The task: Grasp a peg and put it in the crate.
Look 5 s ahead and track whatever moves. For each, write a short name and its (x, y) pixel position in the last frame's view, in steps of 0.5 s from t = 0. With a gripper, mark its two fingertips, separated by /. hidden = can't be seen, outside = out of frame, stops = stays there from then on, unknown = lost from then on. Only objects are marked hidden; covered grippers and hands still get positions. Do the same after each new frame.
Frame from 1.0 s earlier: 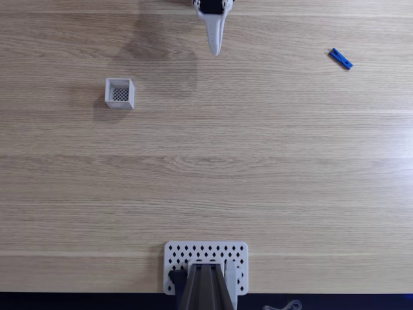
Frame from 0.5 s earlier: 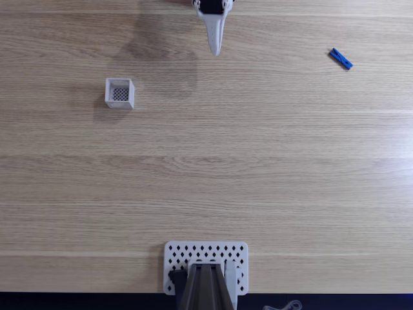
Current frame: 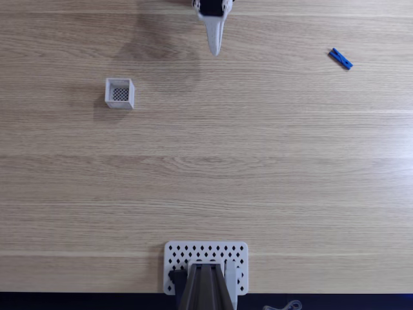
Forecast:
blue clothes peg: (341, 59) (341, 59) (341, 59) (341, 59) (341, 59) (341, 59) (341, 59) (341, 59) (339, 61) (337, 66) (303, 89)
gripper: (218, 52)/(218, 52) (212, 58)/(212, 58) (210, 70)/(210, 70) (270, 52)/(270, 52) (313, 4)/(313, 4) (338, 32)/(350, 22) (331, 51)/(344, 41) (329, 59)/(343, 49) (333, 61)/(335, 59) (329, 63)/(332, 62) (308, 83)/(312, 82)

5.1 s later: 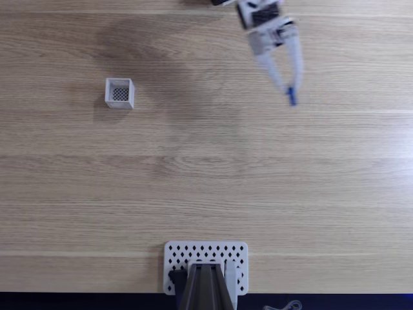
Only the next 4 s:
blue clothes peg: (292, 96) (187, 92) (129, 82) (111, 85) (116, 93) (123, 96) stops
gripper: (290, 90)/(294, 89) (183, 91)/(186, 91) (131, 73)/(134, 75) (117, 82)/(120, 83) (111, 85)/(114, 87) (111, 86)/(117, 90) (156, 92)/(156, 92) (214, 64)/(214, 64) (220, 54)/(220, 54)

